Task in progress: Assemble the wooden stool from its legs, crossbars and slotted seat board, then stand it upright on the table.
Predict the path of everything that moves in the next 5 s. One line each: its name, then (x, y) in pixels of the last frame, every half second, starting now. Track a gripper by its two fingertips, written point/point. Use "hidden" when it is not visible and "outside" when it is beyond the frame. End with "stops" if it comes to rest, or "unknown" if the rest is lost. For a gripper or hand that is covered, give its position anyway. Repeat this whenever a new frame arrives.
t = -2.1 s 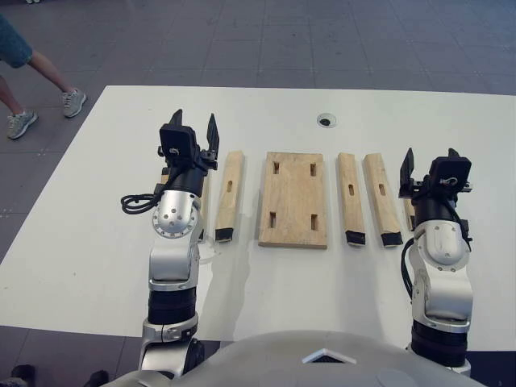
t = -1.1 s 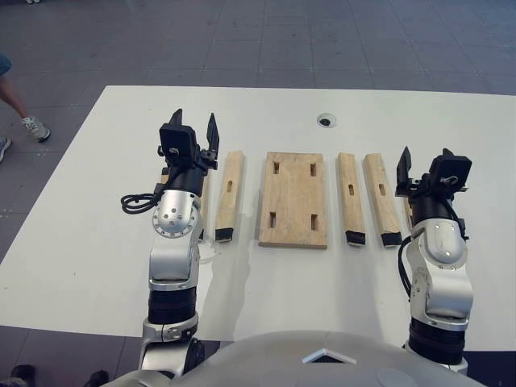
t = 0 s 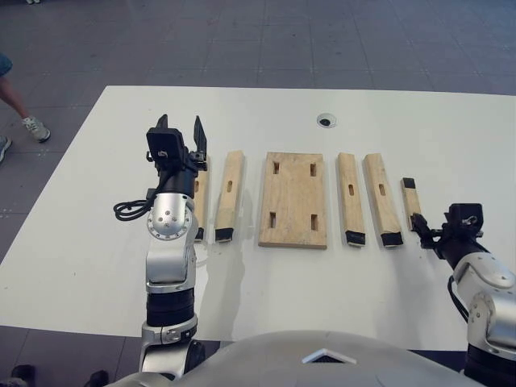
short wooden crossbar with black ends: (413, 205) (412, 205) (437, 169) (325, 103) (292, 131) (289, 130) (228, 134) (185, 151) (181, 169) stops
left gripper: (166, 114)/(198, 116) (167, 115)/(199, 116) (191, 112)/(220, 112) (306, 102)/(302, 111) (298, 91)/(292, 105) (294, 98)/(290, 105) (216, 101)/(226, 108) (165, 119)/(182, 125) (163, 142)/(177, 146) stops
right gripper: (414, 214)/(449, 214) (407, 219)/(428, 218) (431, 188)/(447, 187) (335, 137)/(350, 123) (308, 160)/(320, 145) (307, 162)/(322, 144) (324, 178)/(343, 158) (338, 189)/(359, 170) (341, 190)/(364, 174) stops

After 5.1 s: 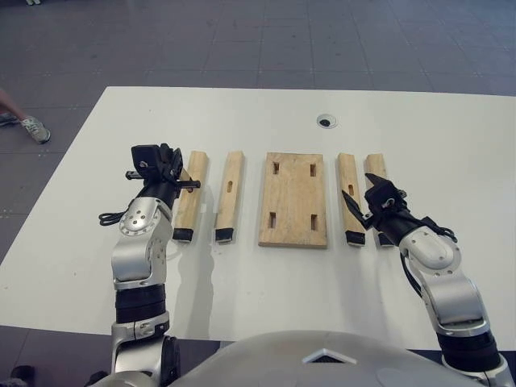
short wooden crossbar with black ends: (179, 169) (177, 167) (177, 166) (177, 166) (178, 166) (181, 167) (181, 167) (171, 175) (159, 185) (145, 176) (145, 101)
slotted wooden leg with black tip: (191, 196) (192, 195) (193, 194) (193, 194) (193, 194) (193, 194) (194, 194) (190, 194) (185, 193) (180, 177) (188, 116)
left gripper: (164, 144)/(178, 149) (127, 98)/(148, 100) (124, 81)/(147, 79) (138, 76)/(159, 72) (108, 30)/(135, 26) (104, 28)/(138, 29) (151, 167)/(180, 172) (163, 200)/(190, 206) (167, 208)/(193, 212) (166, 203)/(190, 206) (164, 157)/(180, 161)
right gripper: (342, 189)/(365, 173) (339, 192)/(363, 176) (338, 193)/(361, 177) (337, 193)/(361, 177) (335, 194)/(359, 178) (334, 196)/(357, 180) (345, 199)/(369, 184) (347, 199)/(371, 184) (346, 199)/(370, 184) (347, 198)/(371, 183) (348, 187)/(371, 175)

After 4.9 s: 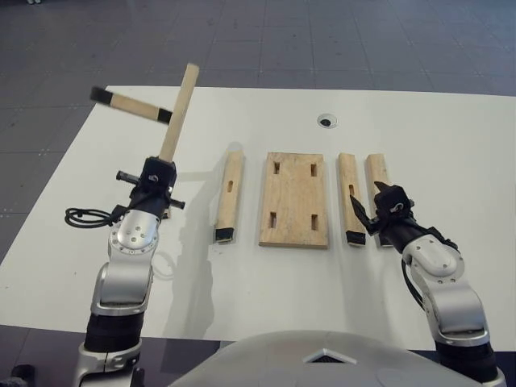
short wooden crossbar with black ends: (133, 106) (193, 83) (253, 60) (314, 37) (314, 46) (335, 67) (335, 90) (312, 106) (290, 113) (283, 115) (293, 116)
slotted wooden leg with black tip: (177, 119) (234, 106) (292, 93) (349, 80) (348, 88) (365, 102) (369, 113) (353, 119) (329, 122) (323, 123) (329, 127)
slotted wooden leg with black tip: (229, 196) (229, 196) (229, 196) (229, 196) (229, 196) (229, 196) (224, 195) (217, 193) stops
wooden seat board with four slots: (293, 199) (293, 199) (293, 199) (293, 199) (293, 199) (293, 199) (282, 198) (266, 197) (265, 193) (266, 193) (268, 191)
left gripper: (155, 160)/(172, 164) (200, 144)/(214, 152) (245, 128)/(257, 140) (290, 113)/(300, 128) (283, 119)/(293, 140) (273, 168)/(278, 191) (256, 194)/(256, 213) (236, 186)/(237, 202) (237, 181)/(237, 196) stops
right gripper: (350, 195)/(374, 181) (340, 156)/(359, 150) (330, 117)/(343, 119) (320, 78)/(328, 87) (319, 86)/(327, 91) (337, 104)/(347, 106) (340, 124)/(352, 119) (323, 140)/(338, 125) (304, 144)/(318, 127) (298, 145)/(313, 127) (306, 146)/(319, 130)

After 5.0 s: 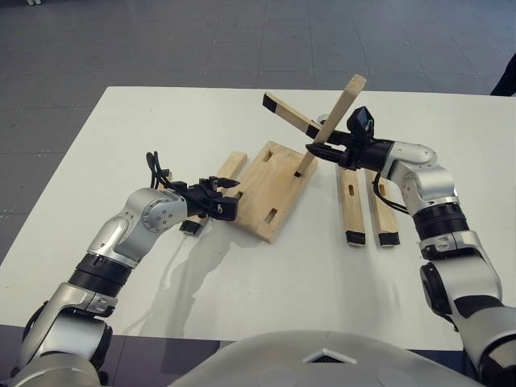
short wooden crossbar with black ends: (293, 116) (287, 126) (292, 127) (291, 134) (291, 139) (292, 136) (293, 135) (294, 131) (292, 130) stops
slotted wooden leg with black tip: (329, 127) (324, 139) (331, 132) (330, 142) (329, 149) (329, 146) (331, 146) (331, 141) (328, 139) stops
wooden seat board with four slots: (268, 191) (271, 190) (274, 201) (270, 207) (267, 212) (267, 211) (266, 208) stops
left gripper: (240, 183)/(239, 198) (243, 184)/(243, 199) (248, 185)/(249, 205) (254, 182)/(254, 201) (258, 179)/(257, 198) (259, 180)/(258, 198) (259, 180)/(258, 198) (259, 181)/(258, 199) (260, 183)/(259, 201) stops
right gripper: (306, 146)/(319, 130) (302, 156)/(318, 139) (310, 156)/(323, 139) (307, 164)/(321, 148) (306, 170)/(319, 155) (306, 167)/(320, 153) (306, 167)/(321, 153) (307, 162)/(321, 149) (306, 159)/(319, 147) (301, 162)/(313, 149) (302, 160)/(314, 148)

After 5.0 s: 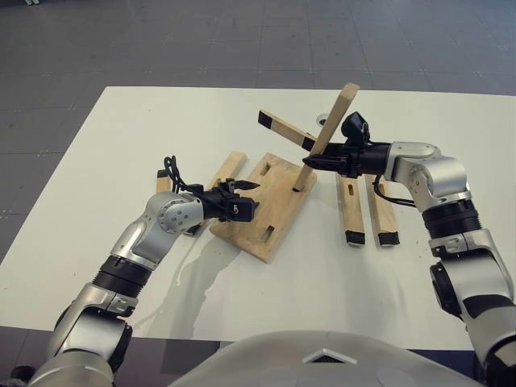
slotted wooden leg with black tip: (325, 139) (326, 136) (321, 132) (319, 128) (321, 124) (322, 120) (323, 117) stops
wooden seat board with four slots: (264, 207) (264, 206) (263, 205) (266, 204) (274, 204) (281, 204) (289, 204) (290, 204) (291, 205) (293, 205) (297, 204)
left gripper: (260, 185)/(260, 202) (261, 183)/(260, 202) (281, 178)/(282, 191) (285, 182)/(286, 193) (262, 198)/(263, 213) (246, 209)/(247, 227) (255, 198)/(256, 218) (256, 196)/(258, 216) (257, 199)/(260, 218) (260, 197)/(262, 216) (263, 191)/(265, 209)
right gripper: (302, 160)/(314, 148) (307, 185)/(320, 172) (310, 171)/(326, 159) (329, 144)/(350, 135) (374, 98)/(402, 93) (394, 50)/(426, 49) (320, 0)/(345, 0) (349, 0)/(375, 0) (335, 25)/(357, 26) (351, 70)/(375, 72) (395, 126)/(424, 126)

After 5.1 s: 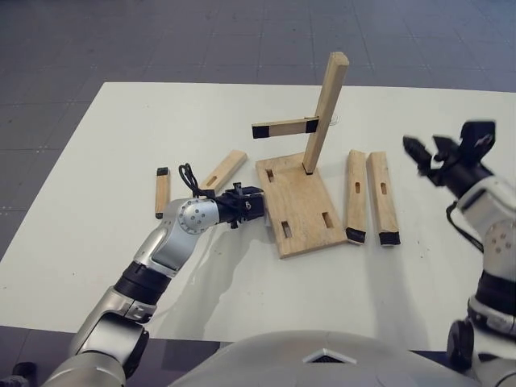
short wooden crossbar with black ends: (286, 127) (292, 127) (292, 127) (292, 127) (292, 127) (292, 127) (292, 127) (292, 127) (293, 129) (295, 132) (295, 135)
slotted wooden leg with black tip: (325, 115) (330, 116) (330, 115) (331, 114) (331, 114) (331, 114) (331, 114) (331, 114) (334, 118) (335, 121) (335, 123)
slotted wooden leg with black tip: (382, 199) (382, 199) (398, 132) (372, 33) (283, 40) (254, 54) (241, 64) (211, 75) (193, 91) (195, 104) (200, 113)
left gripper: (264, 190)/(266, 207) (257, 164)/(262, 183) (238, 106)/(249, 119) (249, 52)/(259, 65) (288, 38)/(293, 63) (291, 46)/(293, 64) (277, 55)/(278, 67) (246, 76)/(252, 85) (228, 99)/(237, 109) (229, 113)/(238, 123) (232, 123)/(241, 132)
right gripper: (404, 137)/(434, 136) (378, 212)/(404, 209) (389, 170)/(416, 170) (375, 103)/(400, 96) (316, 122)/(331, 102) (299, 143)/(312, 119) (301, 168)/(310, 142) (319, 196)/(327, 169) (328, 215)/(332, 186) (328, 225)/(325, 197) (333, 235)/(318, 212)

